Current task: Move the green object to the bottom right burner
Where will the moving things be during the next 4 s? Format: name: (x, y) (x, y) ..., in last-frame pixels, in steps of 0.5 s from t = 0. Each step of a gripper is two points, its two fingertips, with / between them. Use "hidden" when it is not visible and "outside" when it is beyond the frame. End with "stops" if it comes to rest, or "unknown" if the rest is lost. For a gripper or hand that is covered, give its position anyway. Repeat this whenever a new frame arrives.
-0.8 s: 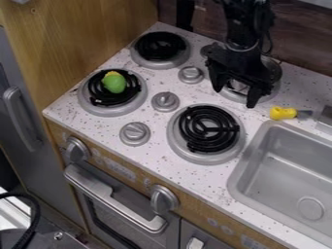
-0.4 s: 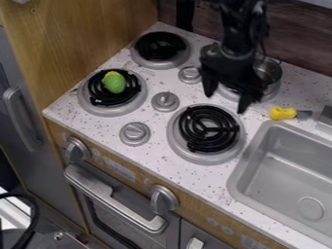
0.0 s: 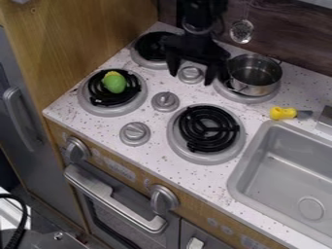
green and yellow toy corn: (114, 82) (114, 82) (114, 82) (117, 81) (118, 80) (124, 86) (157, 102) (189, 118) (209, 127)
black robot gripper: (173, 76)/(207, 85) (129, 70)/(162, 71) (115, 81)/(147, 79) (106, 91)/(135, 85) (107, 91)/(133, 87) (112, 95)/(138, 94) (143, 110)/(170, 111) (174, 124)/(203, 128) (193, 133)/(222, 139)

